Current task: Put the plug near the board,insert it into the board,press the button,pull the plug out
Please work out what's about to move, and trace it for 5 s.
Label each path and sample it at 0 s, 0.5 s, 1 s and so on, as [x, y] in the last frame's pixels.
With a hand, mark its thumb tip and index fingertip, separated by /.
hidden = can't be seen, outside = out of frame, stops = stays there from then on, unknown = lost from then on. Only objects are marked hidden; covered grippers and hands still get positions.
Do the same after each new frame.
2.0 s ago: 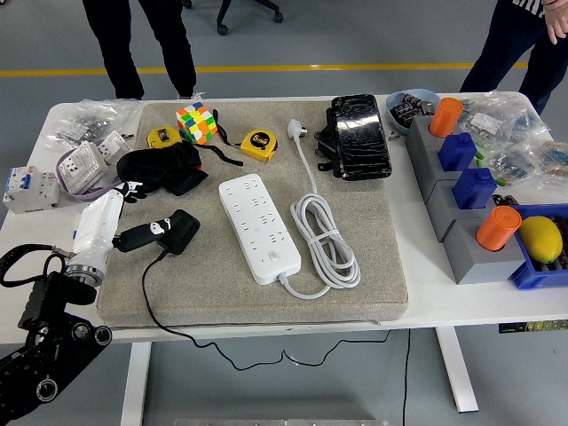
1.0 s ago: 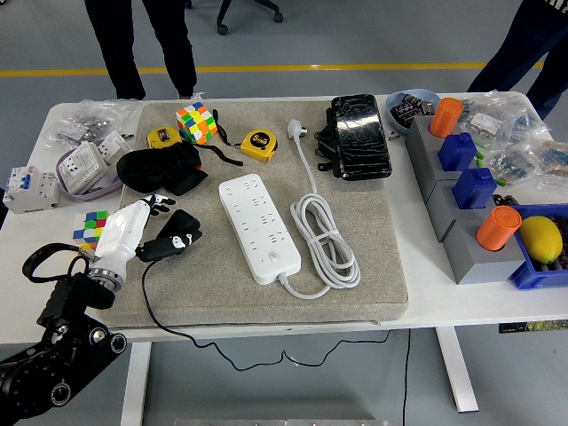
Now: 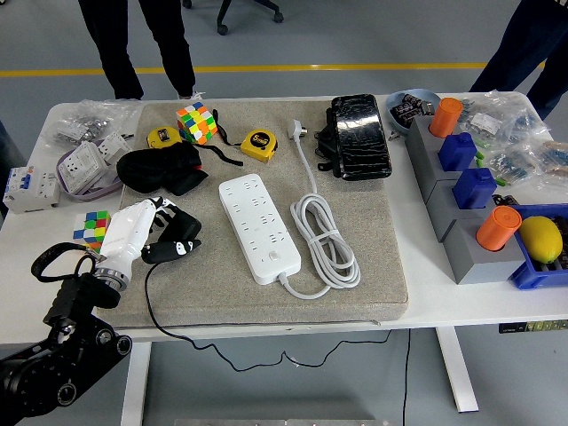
black power adapter plug: [179, 233] [179, 233] [179, 231] [188, 223] [200, 216] [216, 214] [230, 217] [233, 219] [233, 222] [231, 223] [228, 226]
white and black robot hand: [201, 242]/[182, 213] [200, 244]/[183, 214] [198, 241]/[185, 211] [205, 234]/[193, 202] [216, 228]/[206, 194] [231, 227]/[224, 191] [244, 232]/[240, 195] [247, 235]/[243, 199] [246, 237]/[242, 201] [244, 238]/[241, 203] [241, 239]/[238, 205]
human hand: outside [59, 123]/[79, 137] [194, 103]/[214, 118] [222, 144]/[248, 161] [220, 152]/[245, 171] [219, 153]/[244, 176] stops

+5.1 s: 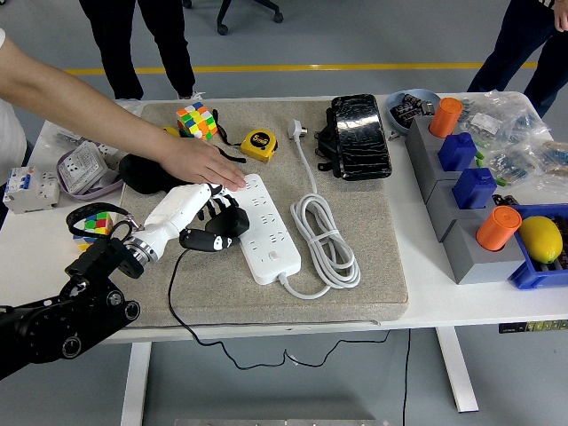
white and black robot hand: [240, 240]/[237, 206] [238, 241]/[235, 207] [238, 241]/[235, 208] [238, 241]/[235, 208] [237, 242]/[233, 210] [235, 247]/[232, 211] [239, 247]/[235, 208] [245, 239]/[239, 193] [239, 224]/[229, 172] [222, 221]/[210, 169] [214, 231]/[201, 183]

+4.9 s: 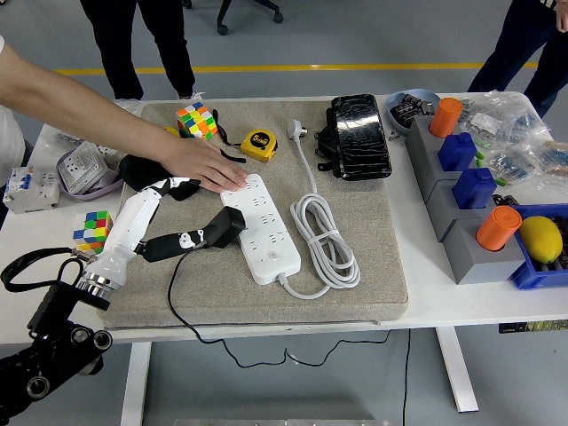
black power adapter plug: [225, 227] [225, 227] [225, 227] [225, 227] [225, 227] [225, 227] [226, 225] [231, 221] stops
white and black robot hand: [214, 230]/[201, 182] [215, 235]/[202, 189] [220, 242]/[209, 201] [226, 245]/[215, 206] [231, 248]/[219, 209] [237, 250]/[225, 212] [241, 248]/[229, 210] [250, 245]/[236, 206] [253, 243]/[239, 205] [256, 244]/[242, 206] [256, 245]/[244, 208]

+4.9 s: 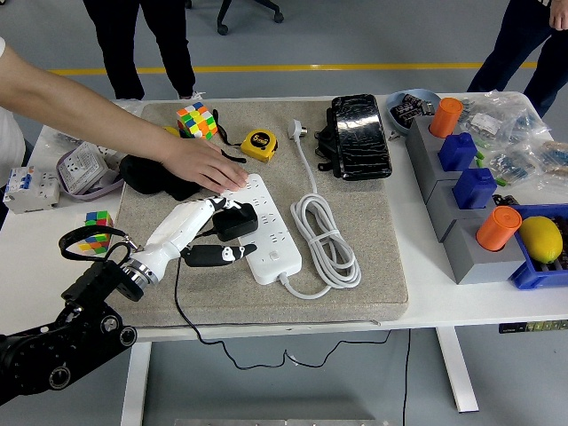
white and black robot hand: [257, 247]/[244, 209] [255, 238]/[244, 205] [254, 226]/[243, 195] [260, 215]/[248, 188] [266, 235]/[260, 207] [259, 254]/[265, 222] [257, 261]/[267, 227] [260, 267]/[271, 230] [260, 274]/[271, 239] [260, 281]/[271, 247] [261, 283]/[272, 251]

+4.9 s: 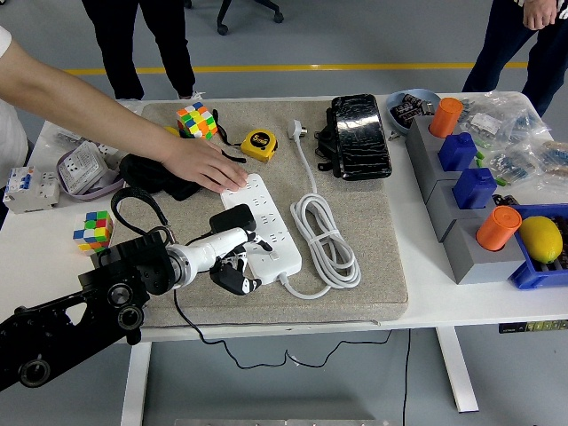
white and black robot hand: [261, 282]/[272, 250] [261, 285]/[272, 255] [263, 286]/[275, 255] [265, 287]/[277, 256] [265, 287]/[277, 257] [267, 284]/[278, 254] [272, 270]/[282, 242] [278, 240]/[283, 216] [278, 213]/[278, 190] [262, 197]/[257, 175] [245, 190]/[238, 169]

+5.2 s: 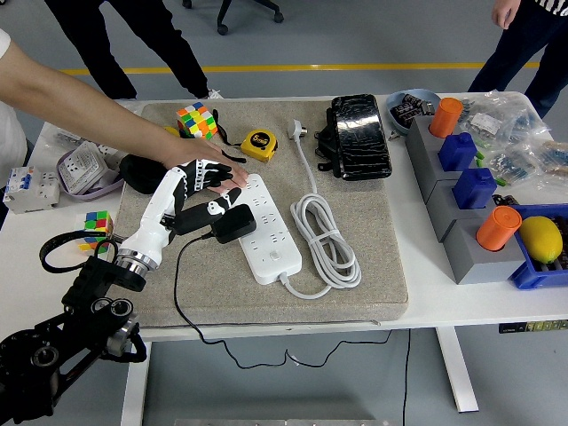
white and black robot hand: [240, 189]/[232, 169] [236, 188]/[227, 167] [239, 187]/[229, 166] [245, 186]/[235, 163] [257, 186]/[248, 162] [259, 185]/[249, 160] [272, 197]/[264, 171] [292, 241]/[288, 216] [286, 257]/[294, 233] [278, 274]/[288, 243] [270, 281]/[282, 250]

